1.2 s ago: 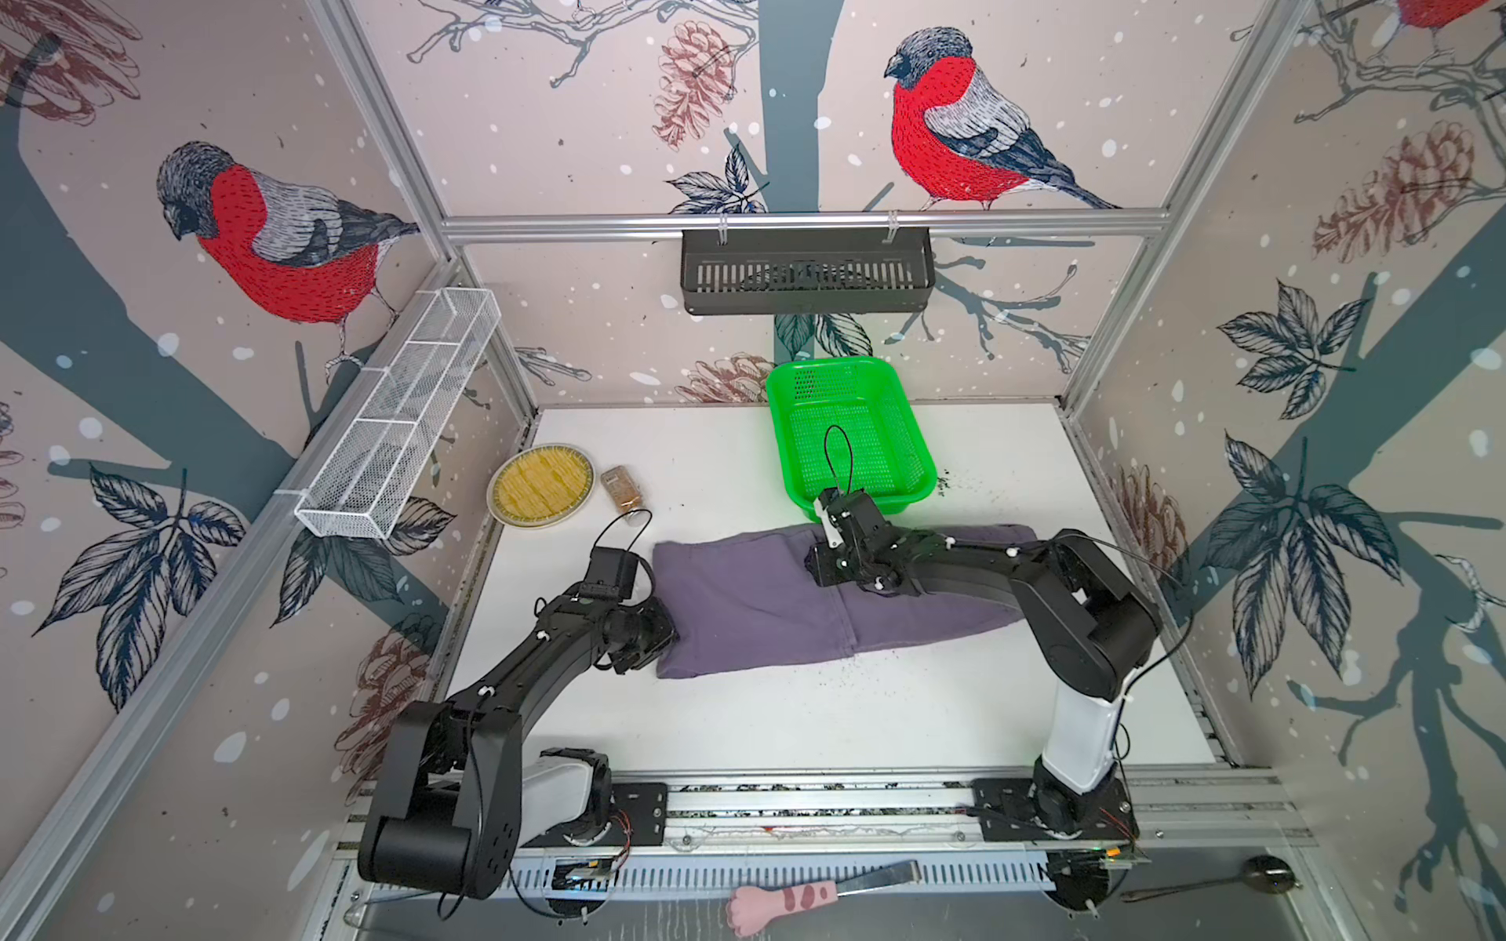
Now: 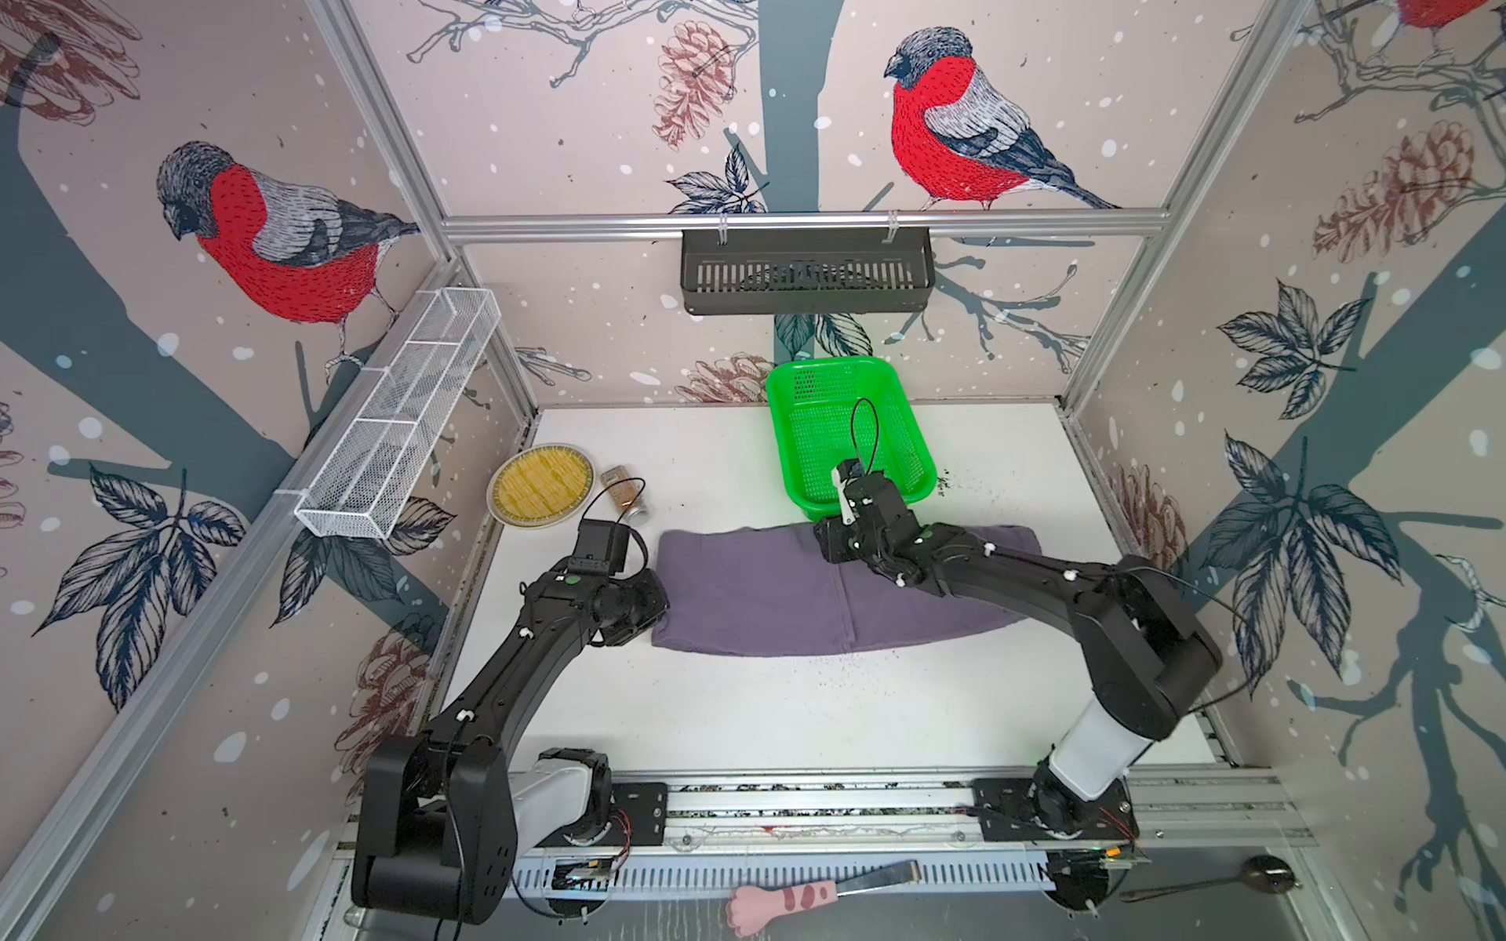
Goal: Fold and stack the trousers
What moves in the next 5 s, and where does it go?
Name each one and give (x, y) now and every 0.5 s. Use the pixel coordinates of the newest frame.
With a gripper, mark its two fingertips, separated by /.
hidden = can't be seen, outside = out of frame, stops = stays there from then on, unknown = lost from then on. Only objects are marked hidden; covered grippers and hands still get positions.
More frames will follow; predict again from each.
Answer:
purple trousers: (826, 590) (788, 590) (769, 588) (816, 588) (847, 593) (865, 594) (874, 595) stops
robot's left gripper: (661, 610)/(661, 609) (600, 589)/(600, 588) (618, 539)/(618, 538) (760, 518)/(761, 518) (880, 547)/(880, 547) (937, 567)/(938, 567) (954, 610)/(961, 611) (931, 604)/(952, 609) (837, 610)/(858, 613) (824, 624)/(844, 627) (824, 604)/(845, 607)
robot's right gripper: (815, 528)/(839, 524) (904, 535)/(935, 537) (929, 581)/(955, 588) (930, 588)/(952, 595) (932, 587)/(952, 595) (941, 562)/(962, 571) (948, 551)/(967, 566) (934, 555)/(949, 572) (920, 540)/(924, 543) (952, 569)/(963, 574) (950, 556)/(971, 563)

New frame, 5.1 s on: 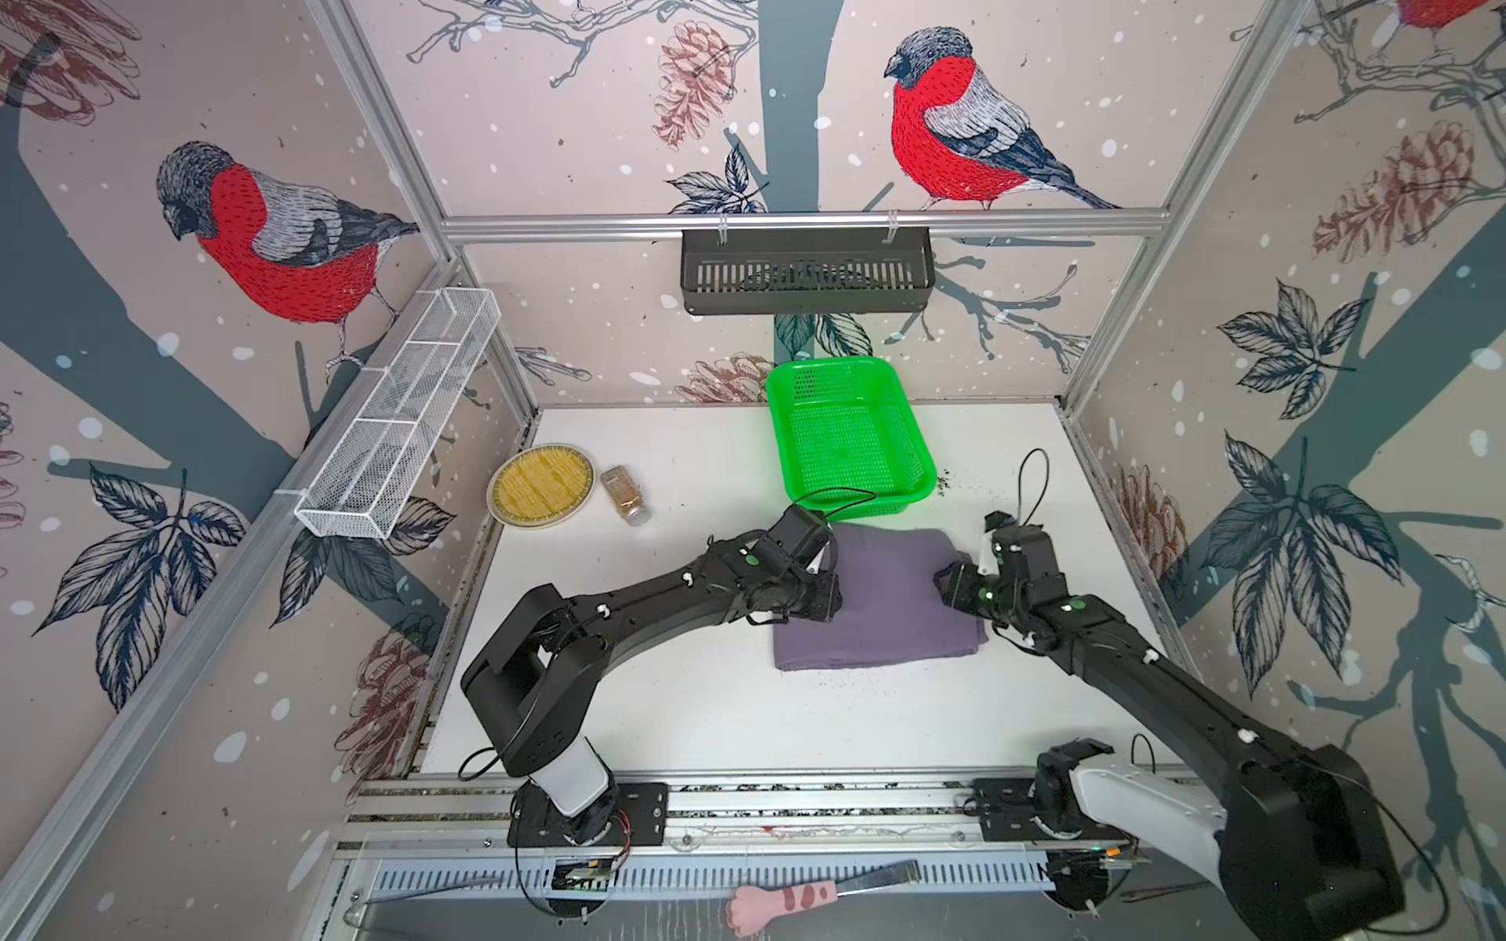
purple trousers: (878, 598) (882, 598) (897, 590) (915, 580) (932, 572) (948, 565) (975, 546) (989, 510) (991, 492) (996, 487) (1000, 475)
robot's left gripper: (819, 599)/(840, 603) (795, 602)/(816, 604) (795, 590)/(817, 592) (756, 574)/(787, 575) (739, 569)/(773, 570) (724, 559)/(764, 560) stops
robot's right gripper: (934, 579)/(955, 585) (940, 619)/(961, 629) (935, 574)/(965, 584) (957, 559)/(991, 570) (999, 504)/(1037, 516) (989, 522)/(1028, 542) (1009, 525)/(1048, 549) (1000, 463)/(1039, 472) (978, 427)/(1019, 432) (969, 520)/(1012, 534) (996, 494)/(1038, 501)

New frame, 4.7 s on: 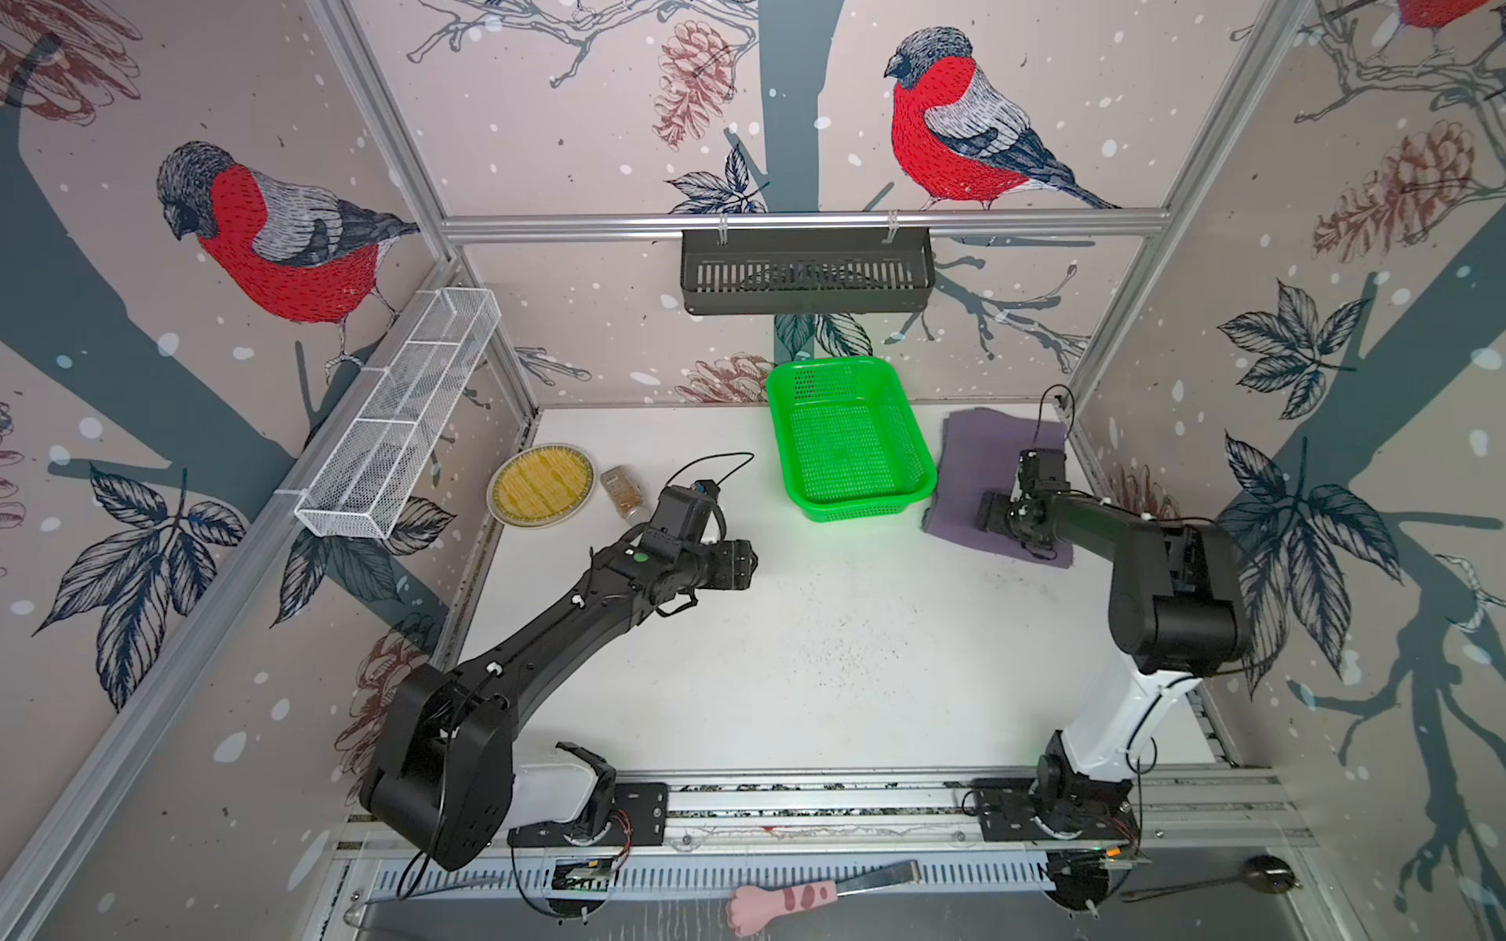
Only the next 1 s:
purple trousers: (1000, 485) (1000, 468) (1000, 452)
robot's left gripper: (716, 560)/(756, 561) (713, 551)/(755, 553) (641, 530)/(696, 529)
robot's right gripper: (982, 517)/(1025, 529) (1002, 485)/(1044, 491) (992, 479)/(1047, 485)

